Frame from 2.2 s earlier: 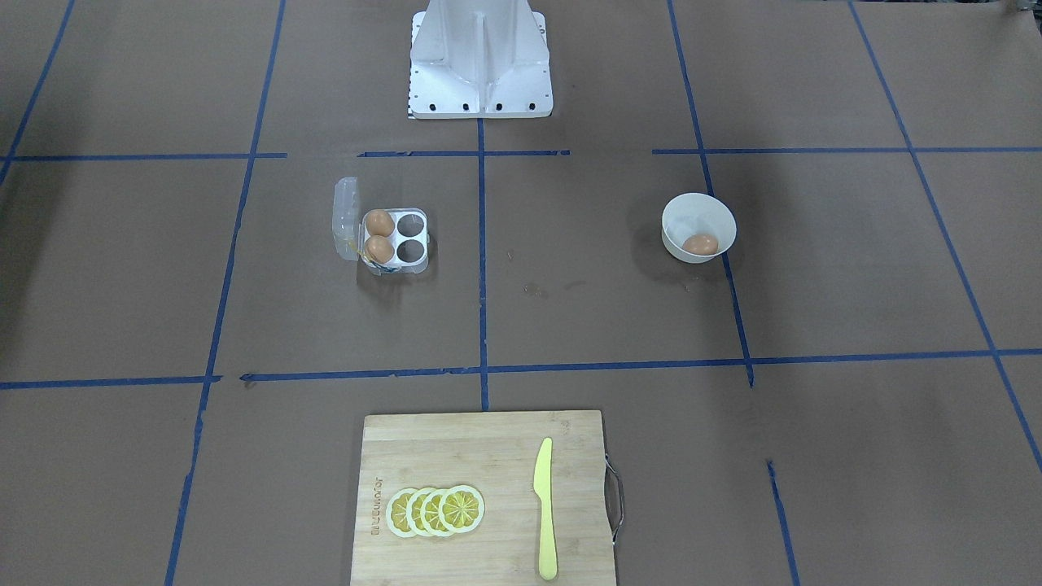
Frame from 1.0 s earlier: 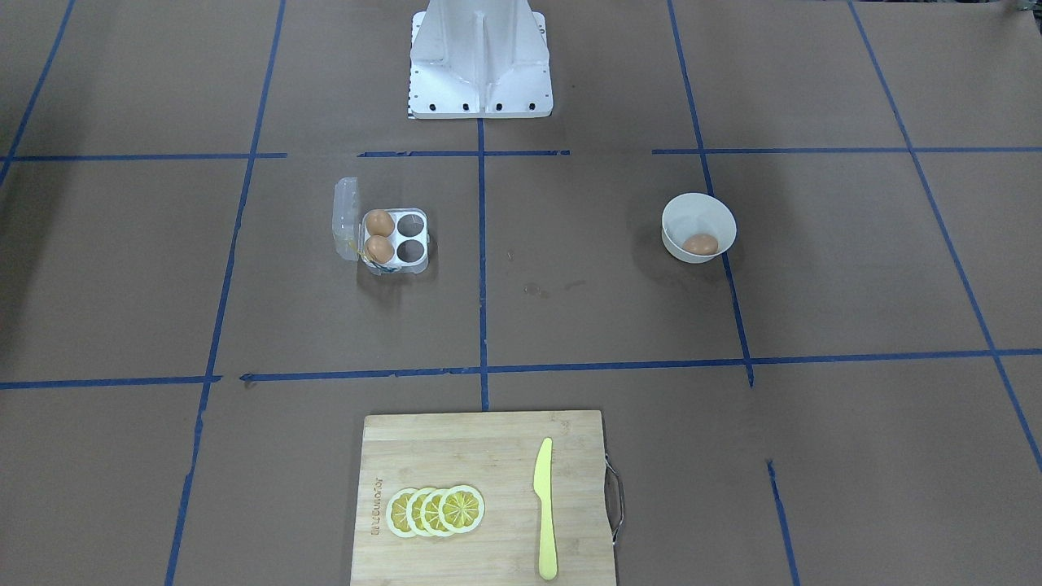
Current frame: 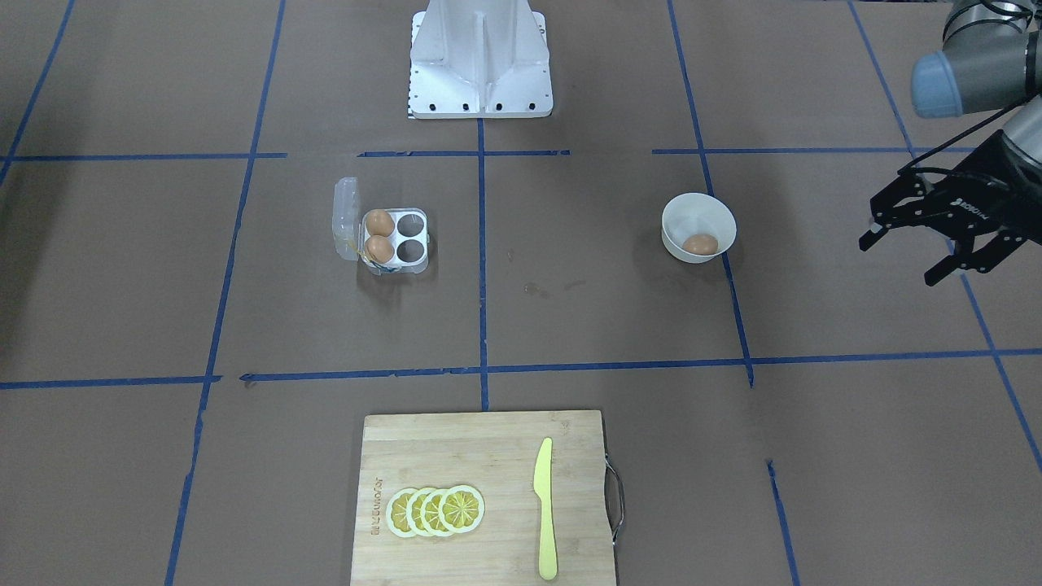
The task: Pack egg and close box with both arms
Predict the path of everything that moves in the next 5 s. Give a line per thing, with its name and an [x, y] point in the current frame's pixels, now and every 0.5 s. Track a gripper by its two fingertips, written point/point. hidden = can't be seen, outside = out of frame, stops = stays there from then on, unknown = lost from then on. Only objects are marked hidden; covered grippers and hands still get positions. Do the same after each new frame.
robot's left gripper: [926, 284]/[865, 251] [820, 288]/[762, 253] [754, 278]/[704, 240] [752, 278]/[709, 239] [751, 280]/[714, 244] [746, 270]/[714, 234] [725, 260]/[698, 226] [718, 257]/[693, 223] [712, 254]/[691, 224] stops

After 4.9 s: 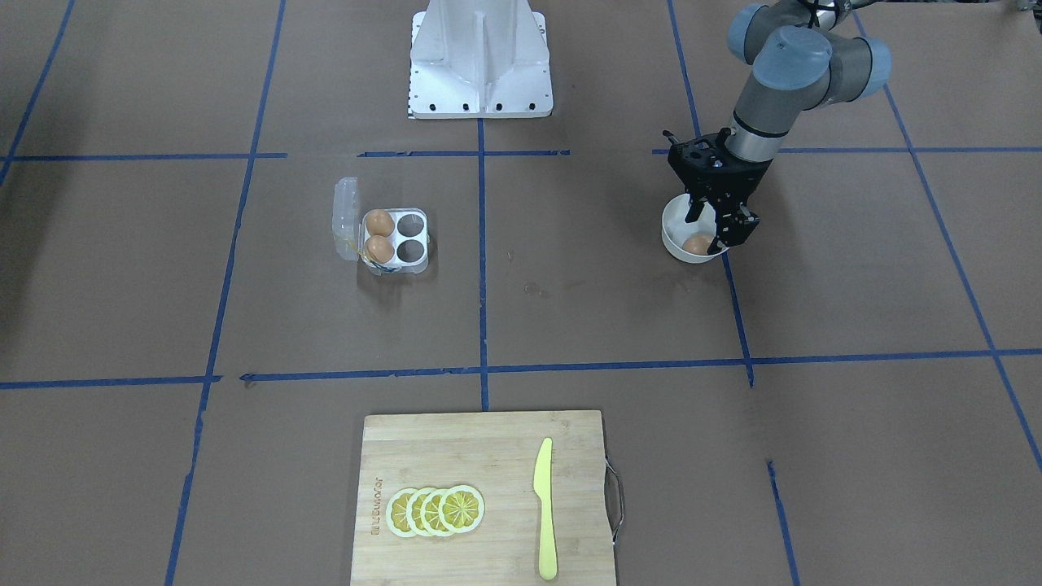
brown egg: [698, 244] [696, 244] [694, 243] [692, 240] [686, 239] [619, 238] [511, 236] [469, 224] [426, 211] [398, 206] [399, 212]
robot's left gripper: [709, 253]/[689, 224] [708, 254]/[688, 224] [706, 254]/[688, 228] [706, 250]/[692, 231] [721, 246]/[703, 227] [634, 257]/[615, 237] [517, 245]/[500, 223] [464, 225]/[451, 203] [423, 208]/[412, 185] [408, 218]/[397, 196] [407, 222]/[397, 200]

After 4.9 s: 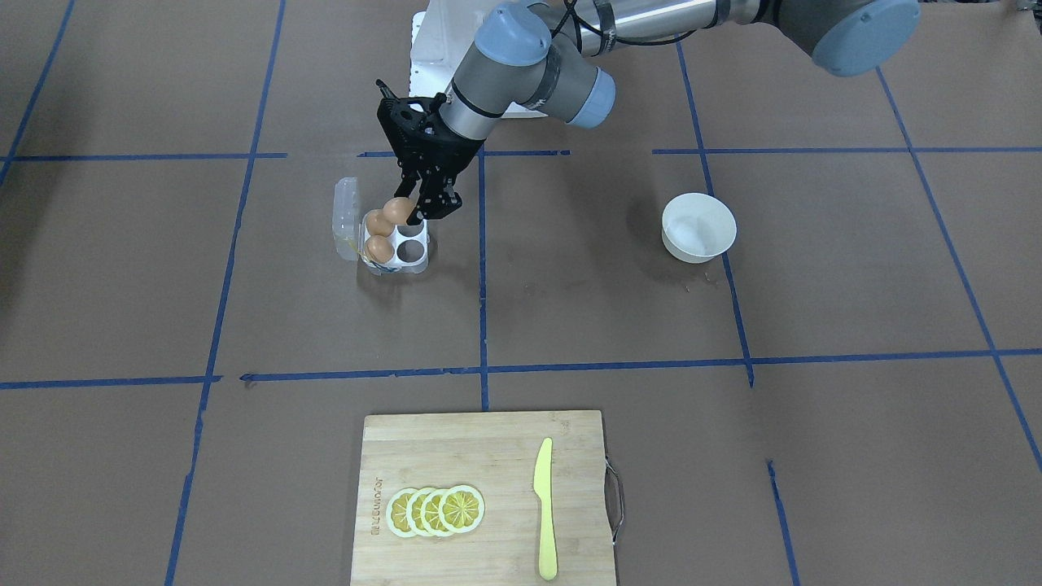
robot's left gripper: [408, 222]/[397, 199] [405, 226]/[394, 204] [413, 232]/[395, 196] [420, 238]/[397, 196] [511, 283]/[482, 242] [764, 354]/[710, 312] [993, 334]/[915, 313] [1015, 283]/[949, 276] outside/[987, 259] outside/[997, 253] outside/[1001, 248]
robot's right gripper: outside outside outside outside outside outside outside [5, 261]/outside [153, 270]/[97, 279] [250, 246]/[235, 249] [343, 212]/[343, 212]

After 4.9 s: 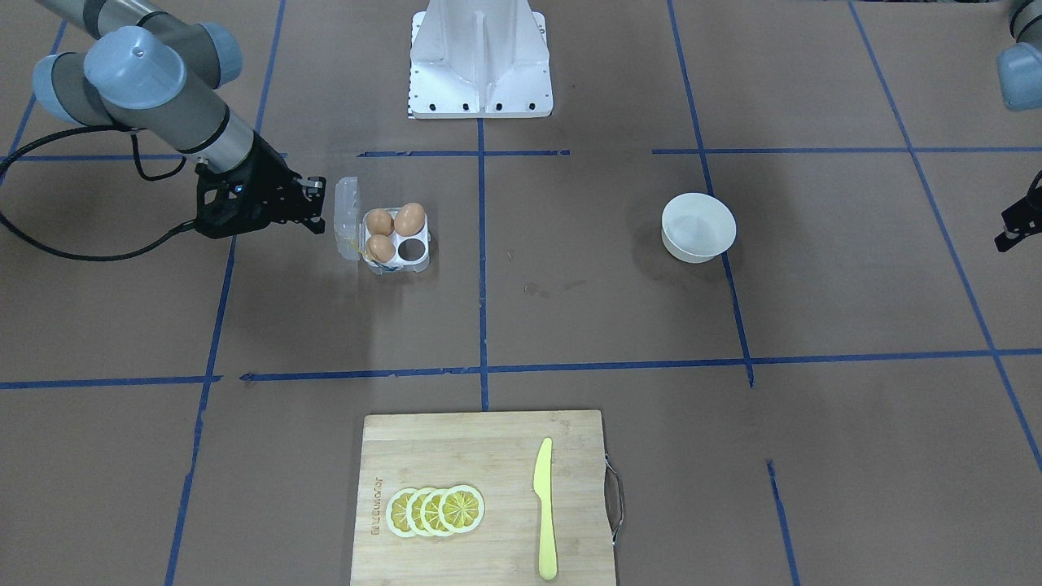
robot's left gripper: outside/[1000, 249] outside/[1002, 249] outside/[1001, 248] outside/[1000, 251] outside/[1002, 255] outside/[1004, 262] outside/[1008, 262] outside/[1017, 255] outside/[1028, 250] stops
robot's right gripper: [318, 227]/[318, 227] [386, 185]/[386, 185] [316, 222]/[306, 223] [169, 269]/[112, 275] [11, 314]/outside outside outside outside outside outside outside

